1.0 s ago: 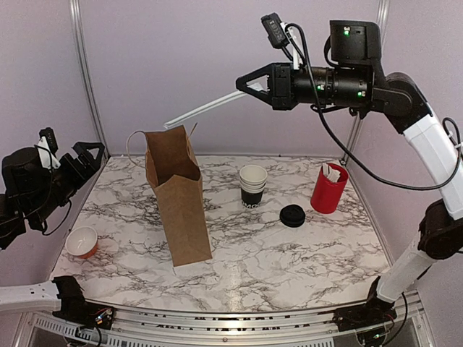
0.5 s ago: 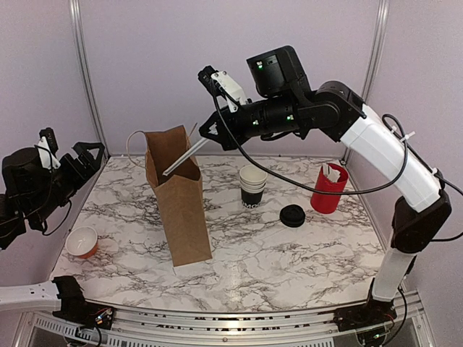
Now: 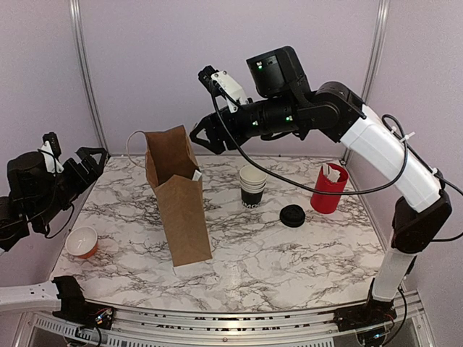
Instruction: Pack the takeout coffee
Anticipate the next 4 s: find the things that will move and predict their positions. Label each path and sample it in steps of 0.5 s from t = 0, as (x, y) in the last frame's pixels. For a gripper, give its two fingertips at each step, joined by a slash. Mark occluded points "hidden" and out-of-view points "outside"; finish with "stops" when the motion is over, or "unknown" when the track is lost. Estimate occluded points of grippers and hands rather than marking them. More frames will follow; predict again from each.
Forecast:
robot's left gripper: (86, 171)/(105, 151) (91, 184)/(114, 166) (94, 192)/(118, 175) (92, 196)/(113, 178) (89, 198)/(111, 186) (77, 202)/(102, 193) (75, 203)/(100, 195) (85, 199)/(110, 195) (85, 196)/(110, 191)
robot's right gripper: (191, 138)/(214, 125) (227, 146)/(256, 134) (280, 166)/(307, 162) (318, 174)/(344, 175) (347, 205)/(371, 210) (346, 193)/(370, 198) (343, 192)/(368, 195) (342, 190)/(367, 191) (341, 190)/(366, 191)

